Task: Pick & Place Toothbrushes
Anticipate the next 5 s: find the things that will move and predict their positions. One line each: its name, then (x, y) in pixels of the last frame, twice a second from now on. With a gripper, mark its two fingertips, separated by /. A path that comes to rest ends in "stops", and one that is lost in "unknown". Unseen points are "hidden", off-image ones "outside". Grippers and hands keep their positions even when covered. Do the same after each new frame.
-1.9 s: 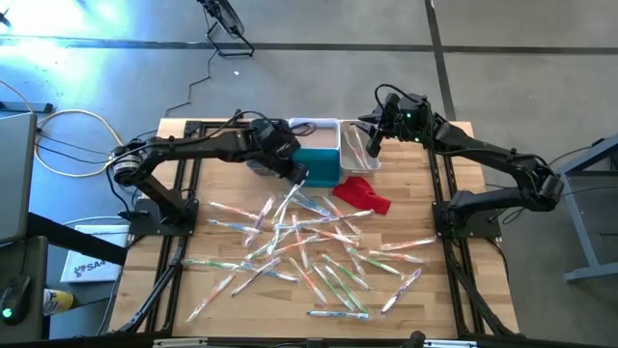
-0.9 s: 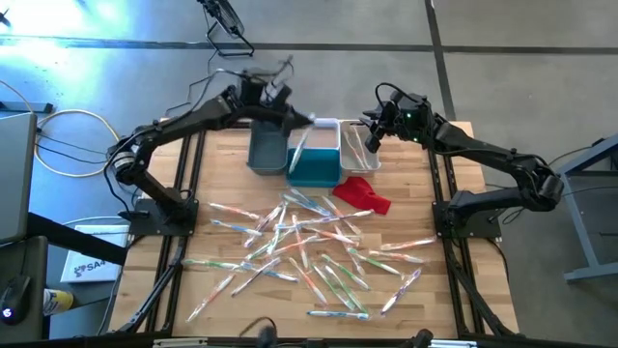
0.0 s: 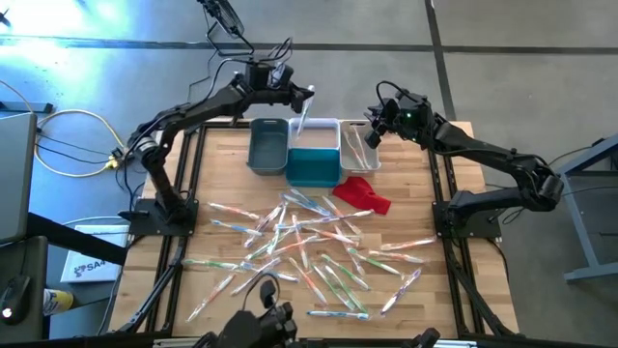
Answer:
green wrapped toothbrush: (304, 113) (307, 111) (308, 118) (310, 127) (311, 134) (314, 134) stops
robot's left gripper: (313, 92)/(313, 92) (319, 93)/(319, 94) (325, 108)/(326, 109) (327, 120)/(327, 120) (324, 123)/(324, 124) (321, 121)/(325, 125) (321, 109)/(326, 115) (313, 101)/(316, 105) (293, 109)/(293, 109) (282, 129)/(282, 129) (250, 136)/(250, 136)

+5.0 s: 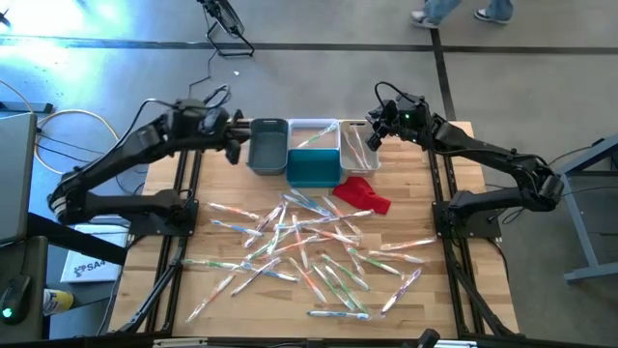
robot's left gripper: (250, 136)/(250, 136) (246, 178)/(246, 178) (240, 201)/(240, 201) (235, 215)/(235, 215) (228, 228)/(233, 226) (235, 219)/(240, 226) (240, 223)/(240, 231) (240, 226)/(241, 234) stops

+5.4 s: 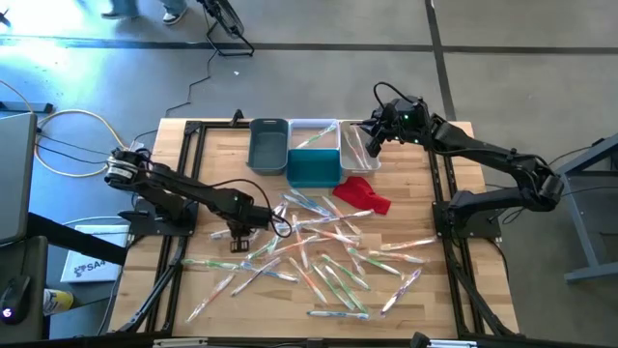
blue wrapped toothbrush: (236, 230) (227, 226) (247, 202) (263, 151) (264, 134) (266, 117) (265, 130) (267, 141) (269, 146) stops
robot's left gripper: (244, 230)/(244, 231) (237, 225)/(237, 227) (263, 182)/(264, 184) (272, 127)/(273, 128) (261, 101)/(262, 101) (267, 107)/(268, 107) (266, 123)/(267, 124) (269, 138)/(270, 138) (270, 146)/(271, 146) (269, 145)/(272, 146) (272, 140)/(278, 143)

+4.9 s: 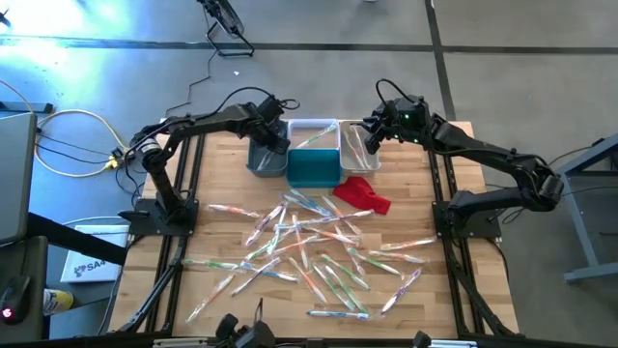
robot's left gripper: (270, 142)/(276, 145) (277, 119)/(283, 122) (288, 117)/(291, 119) (280, 114)/(280, 114) (277, 121)/(277, 121) (268, 150)/(268, 150) (258, 171)/(258, 171) (259, 170)/(259, 170) (270, 173)/(270, 173) (272, 174)/(272, 174) (280, 174)/(280, 174)
robot's right gripper: (361, 123)/(363, 120) (361, 123)/(363, 120) (361, 123)/(363, 121) (361, 123)/(363, 120) (360, 123)/(363, 121) (360, 123)/(363, 121) (360, 123)/(363, 120) (360, 121)/(362, 119) (359, 119)/(362, 116) (359, 120)/(361, 116) (366, 112)/(368, 109)

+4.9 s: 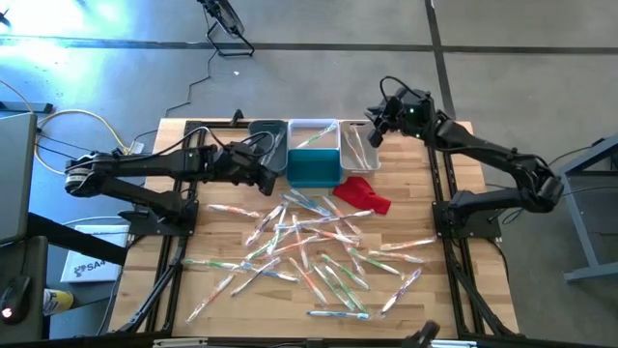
robot's left gripper: (278, 174)/(278, 174) (286, 178)/(286, 178) (287, 179)/(287, 179) (297, 175)/(297, 175) (297, 178)/(297, 178) (303, 180)/(303, 180) (306, 182)/(306, 182) (305, 182)/(307, 187) (304, 194)/(306, 200) (303, 204)/(304, 211) (302, 201)/(303, 207)
robot's right gripper: (365, 113)/(368, 109) (372, 107)/(374, 104) (375, 105)/(378, 102) (378, 102)/(380, 99) (381, 104)/(383, 101) stops

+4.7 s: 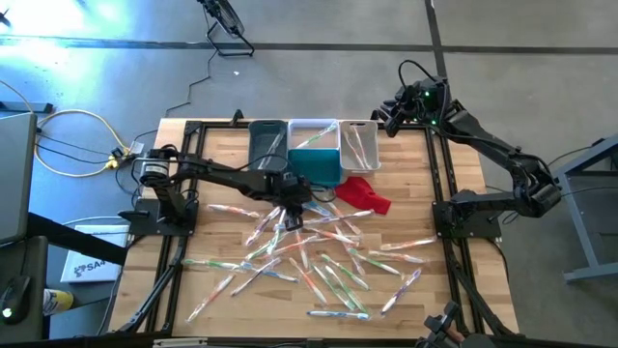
blue wrapped toothbrush: (309, 204) (309, 204) (310, 206) (310, 206) (310, 206) (308, 204) (308, 204) (307, 205) (305, 207) (303, 201) (297, 194)
purple wrapped toothbrush: (265, 224) (265, 224) (263, 226) (262, 227) (262, 227) (258, 233) stops
green wrapped toothbrush: (278, 229) (278, 229) (276, 232) (275, 233) (274, 234) (268, 239) stops
robot's left gripper: (302, 202)/(304, 209) (302, 203)/(303, 209) (305, 206)/(306, 212) (302, 208)/(303, 215) (301, 209)/(302, 215) (301, 213)/(302, 214) (301, 212)/(302, 214) (302, 212)/(303, 214) (302, 213)/(302, 214) (299, 205)/(299, 206) (294, 197)/(294, 198)

